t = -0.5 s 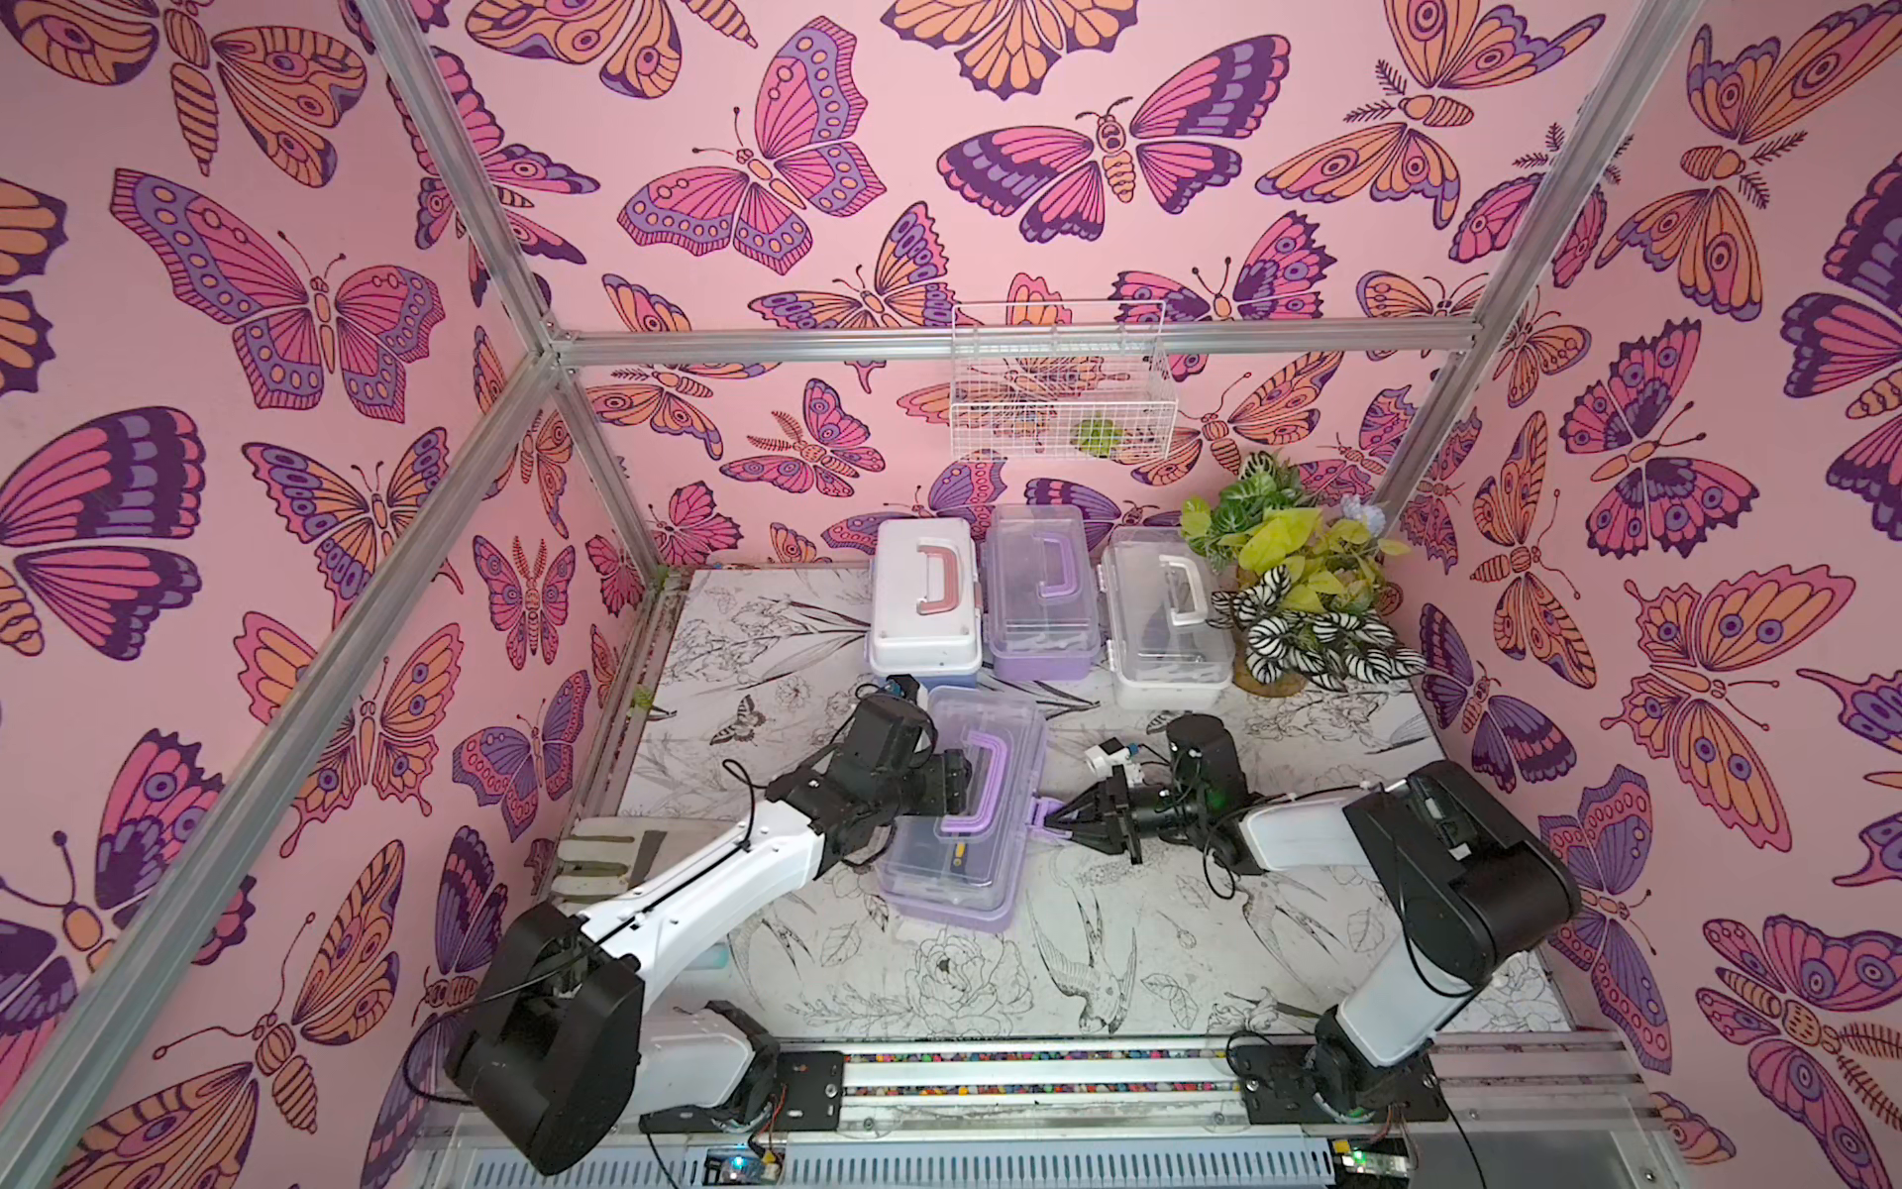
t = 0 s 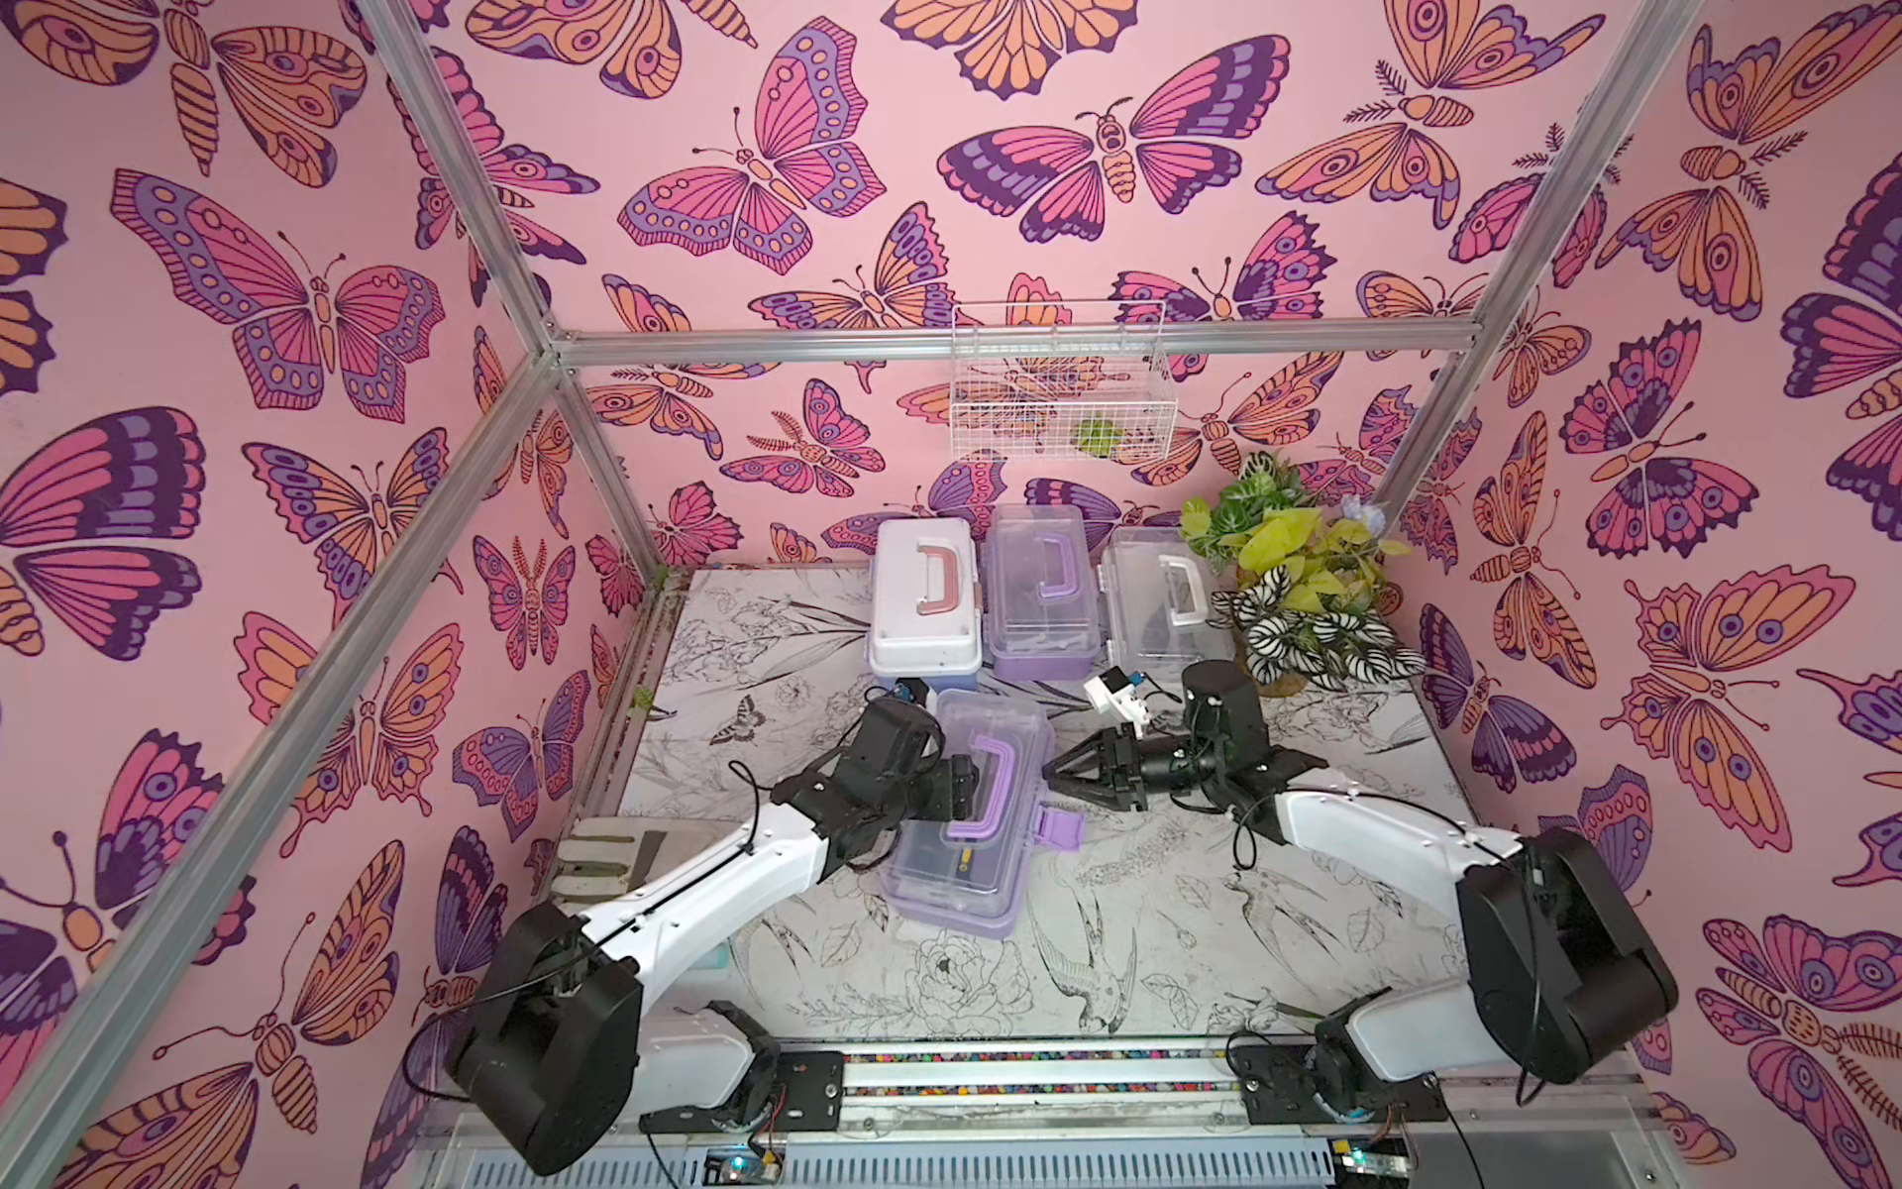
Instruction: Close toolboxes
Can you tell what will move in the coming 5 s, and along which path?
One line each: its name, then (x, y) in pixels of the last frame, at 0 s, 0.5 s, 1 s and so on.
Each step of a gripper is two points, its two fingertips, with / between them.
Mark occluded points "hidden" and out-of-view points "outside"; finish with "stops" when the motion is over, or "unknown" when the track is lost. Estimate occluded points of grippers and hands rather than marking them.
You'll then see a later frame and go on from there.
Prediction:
right gripper: (1043, 770)/(1049, 785) (1047, 780)/(1055, 799) (1052, 791)/(1062, 812) (1051, 798)/(1062, 823) (1043, 792)/(1056, 821) (1043, 793)/(1061, 816) (1034, 794)/(1049, 812) (1040, 811)/(1052, 826) (1043, 811)/(1055, 823) (1045, 820)/(1057, 833) (1045, 828)/(1057, 843)

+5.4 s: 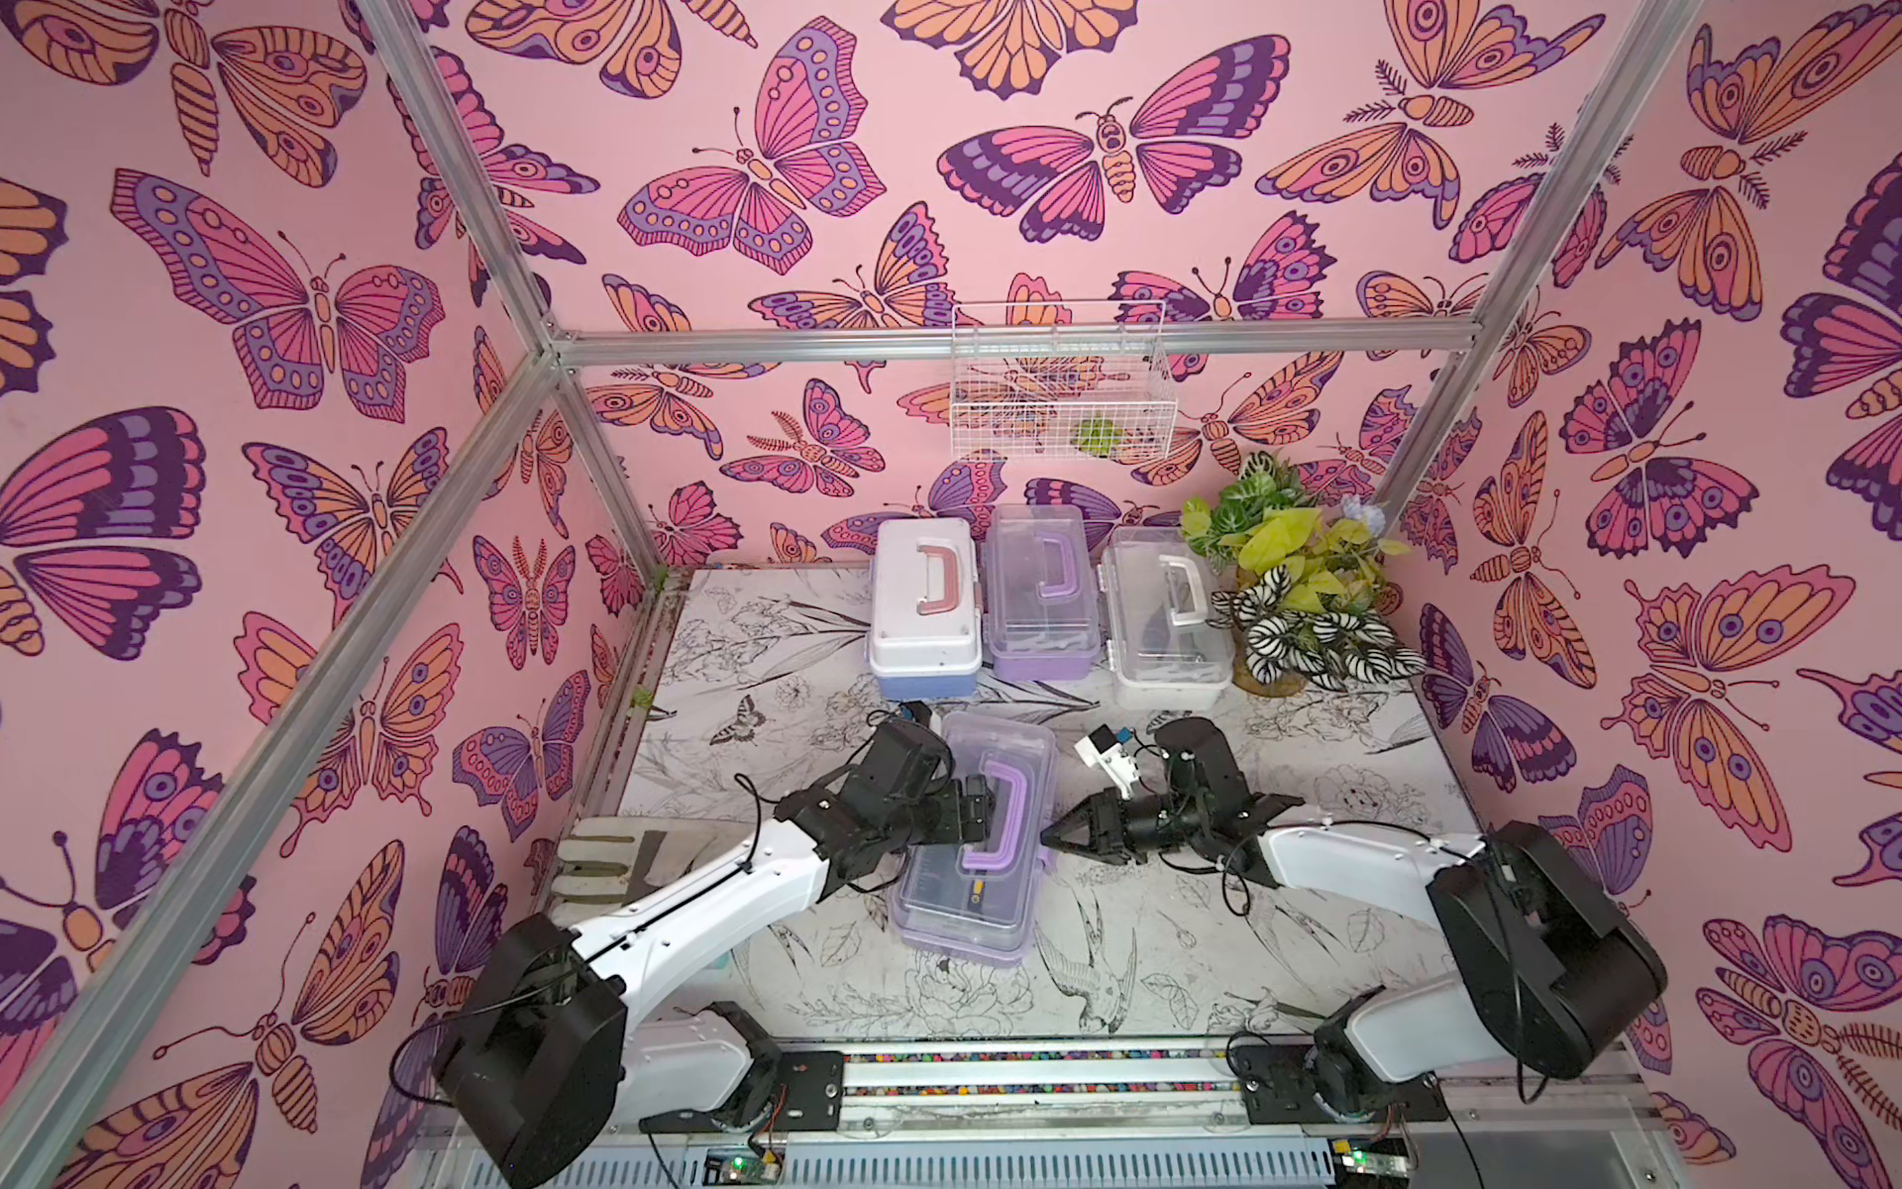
clear purple toolbox with purple handle: (972, 838) (969, 837) (966, 836) (946, 845) (874, 826) (832, 738) (799, 636) stops
left gripper: (996, 791)/(990, 829) (992, 791)/(986, 829) (988, 791)/(981, 829) (962, 799)/(956, 840) (877, 774)/(876, 816) (832, 686)/(832, 724) (799, 586)/(799, 618) (817, 577)/(817, 609) (810, 662)/(812, 699) (807, 725)/(810, 764) (811, 743)/(814, 782)
right gripper: (1040, 835)/(1052, 850) (1036, 841)/(1048, 856) (1032, 846)/(1044, 861) (1041, 835)/(1053, 848) (1072, 813)/(1084, 825) (1092, 816)/(1103, 828) (1108, 826)/(1117, 838) (1112, 820)/(1123, 832) (1176, 767)/(1179, 795) (1224, 731)/(1220, 769) (1239, 731)/(1233, 767)

